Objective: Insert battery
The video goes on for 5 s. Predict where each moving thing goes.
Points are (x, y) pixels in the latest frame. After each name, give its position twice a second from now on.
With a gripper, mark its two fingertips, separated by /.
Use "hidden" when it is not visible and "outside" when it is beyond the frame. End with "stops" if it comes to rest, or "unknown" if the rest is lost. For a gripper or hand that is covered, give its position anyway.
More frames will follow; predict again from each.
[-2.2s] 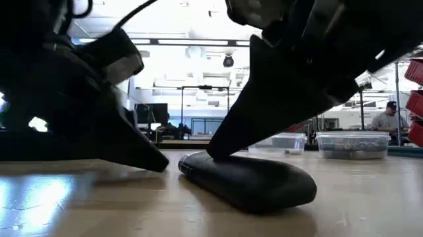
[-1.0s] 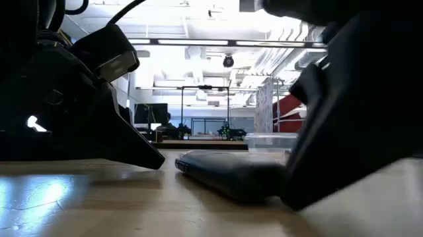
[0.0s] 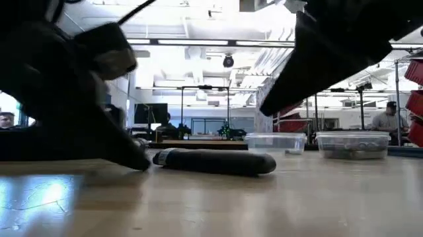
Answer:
black remote control: (214, 162) (214, 162) (206, 162) (201, 161) (203, 159) (204, 149) (188, 124) (181, 126) (184, 135) (188, 143) (191, 150)
left gripper: (145, 167)/(149, 163) (135, 157)/(138, 154) (131, 153)/(134, 150) (143, 128)/(146, 124) (147, 126)/(160, 114) (149, 147)/(168, 120) (157, 147)/(169, 117) (147, 149)/(155, 120) (155, 152)/(161, 127) (163, 154)/(168, 134) (170, 157)/(175, 140)
right gripper: (266, 114)/(262, 109) (230, 155)/(232, 144) (198, 172)/(203, 159) (188, 172)/(193, 159) (187, 169)/(192, 154) (184, 159)/(189, 142) (155, 128)/(161, 115) (145, 129)/(149, 117) (150, 111)/(151, 99) (156, 93)/(153, 82) (160, 78)/(153, 68)

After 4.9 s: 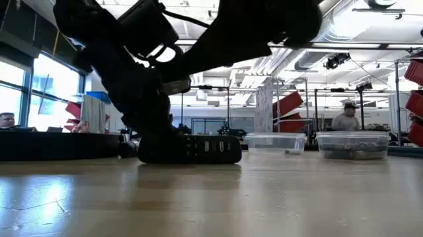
black remote control: (190, 149) (192, 151) (191, 157) (191, 157) (191, 157) (194, 155) (202, 153) (210, 153) stops
left gripper: (169, 157)/(174, 140) (174, 158)/(178, 140) (171, 96)/(174, 89) (142, 72)/(142, 59) (138, 74)/(136, 61) (137, 75)/(135, 62) (137, 76)/(135, 64) (136, 78)/(134, 67) (136, 79)/(135, 67) (142, 83)/(140, 72) (150, 90)/(148, 79)
right gripper: (161, 79)/(154, 68) (157, 75)/(151, 67) (178, 72)/(174, 65) (155, 103)/(151, 98) (153, 126)/(150, 120) (157, 151)/(158, 141) (167, 159)/(169, 149) (177, 122)/(176, 117) (189, 98)/(186, 95) (217, 102)/(215, 100) (254, 109)/(252, 107)

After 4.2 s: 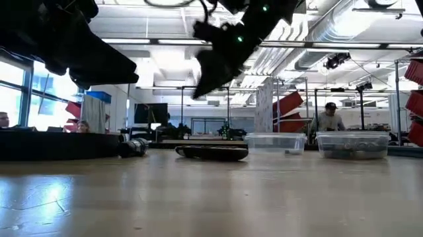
black flashlight: (133, 148) (133, 148) (133, 148) (133, 148) (133, 148) (133, 148) (133, 148) (133, 148) (133, 148) (135, 147) (148, 146)
left gripper: (136, 79)/(135, 67) (145, 86)/(143, 75) (154, 93)/(152, 82) (163, 95)/(159, 85) (136, 73)/(137, 64) (81, 112)/(85, 109) (81, 126)/(85, 122) (113, 107)/(118, 103) (83, 114)/(87, 110) (51, 128)/(56, 124) (55, 124)/(63, 119)
right gripper: (194, 98)/(192, 95) (232, 105)/(229, 103) (269, 112)/(266, 110) (305, 120)/(301, 118) (288, 93)/(284, 88) (256, 103)/(252, 95) (218, 102)/(213, 93) (182, 97)/(180, 93) (146, 123)/(147, 119) (132, 153)/(141, 149) (147, 149)/(153, 143)

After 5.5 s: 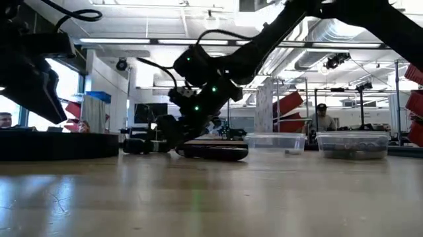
black remote control: (212, 153) (212, 153) (212, 153) (212, 153) (212, 153) (212, 153) (212, 153) (212, 153) (214, 153) (211, 152) (200, 152)
black flashlight: (147, 146) (145, 146) (145, 146) (155, 146) (157, 146) (155, 146) (138, 147) stops
left gripper: (58, 122)/(65, 118) (58, 122)/(65, 118) (67, 118)/(73, 114) (73, 114)/(78, 110) (77, 111)/(81, 107) (80, 110)/(84, 105) (77, 112)/(81, 107) (76, 112)/(81, 108) (79, 110)/(84, 106) (82, 108)/(87, 104) (82, 107)/(87, 104)
right gripper: (159, 149)/(163, 144) (155, 149)/(159, 145) (135, 143)/(145, 141) (144, 146)/(153, 144) (156, 141)/(166, 139) (146, 143)/(159, 143) (131, 140)/(146, 149) (167, 142)/(177, 144) (202, 153)/(207, 145) (201, 156)/(207, 146) (183, 144)/(191, 139)

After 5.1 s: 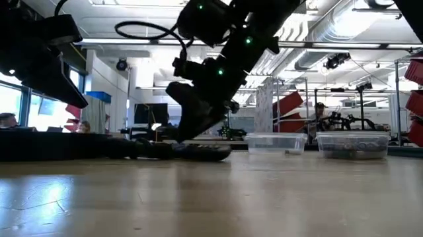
clear plastic container: (276, 144) (276, 144) (276, 144) (276, 144) (276, 144) (303, 144) (312, 144) stops
left gripper: (82, 107)/(87, 104) (78, 97)/(83, 93) (75, 86)/(78, 83) (88, 81)/(90, 77) (114, 77)/(114, 71) (120, 62)/(114, 53) (110, 53)/(101, 44) (101, 48)/(92, 37) (94, 39)/(81, 27) (87, 29)/(69, 15) (97, 31)/(82, 18)
right gripper: (178, 142)/(187, 137) (177, 117)/(180, 113) (176, 92)/(174, 88) (214, 105)/(219, 104) (227, 132)/(236, 129) (258, 145)/(267, 144) (269, 123)/(275, 121) (291, 95)/(289, 91) (308, 68)/(307, 62) (321, 41)/(325, 33) (338, 26)/(341, 21)

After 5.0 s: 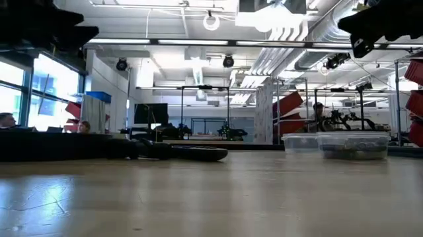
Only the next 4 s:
left gripper: (97, 31)/(82, 18) (101, 34)/(87, 23) (101, 38)/(85, 26) (106, 50)/(94, 40) (110, 63)/(102, 55) stops
right gripper: (338, 26)/(341, 21) (348, 20)/(352, 16) (339, 36)/(342, 31) (338, 45)/(341, 40) (338, 55)/(340, 49) stops

